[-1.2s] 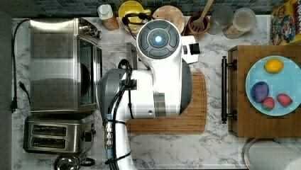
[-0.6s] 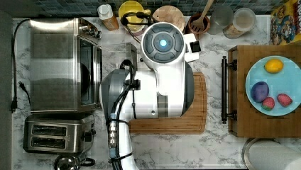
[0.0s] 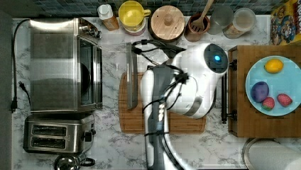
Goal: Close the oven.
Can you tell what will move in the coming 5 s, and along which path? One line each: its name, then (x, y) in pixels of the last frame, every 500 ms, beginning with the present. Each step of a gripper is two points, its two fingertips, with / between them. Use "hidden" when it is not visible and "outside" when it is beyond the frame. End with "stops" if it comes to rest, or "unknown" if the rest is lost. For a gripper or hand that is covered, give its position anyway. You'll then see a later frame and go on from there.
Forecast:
glass toaster oven door: (118, 76) (118, 76) (118, 76) (118, 76) (118, 76) (118, 76) (118, 76) (118, 76) (117, 76) (112, 75) (103, 74)
gripper: (158, 75)/(155, 74) (163, 83)/(160, 83) (156, 79)/(153, 79) (147, 74)/(144, 74) (141, 77)/(138, 77) (139, 83)/(137, 83) (137, 82)/(135, 82) (137, 82)/(134, 81) (135, 82)/(132, 81) (124, 80)/(120, 80) (107, 76)/(103, 76)

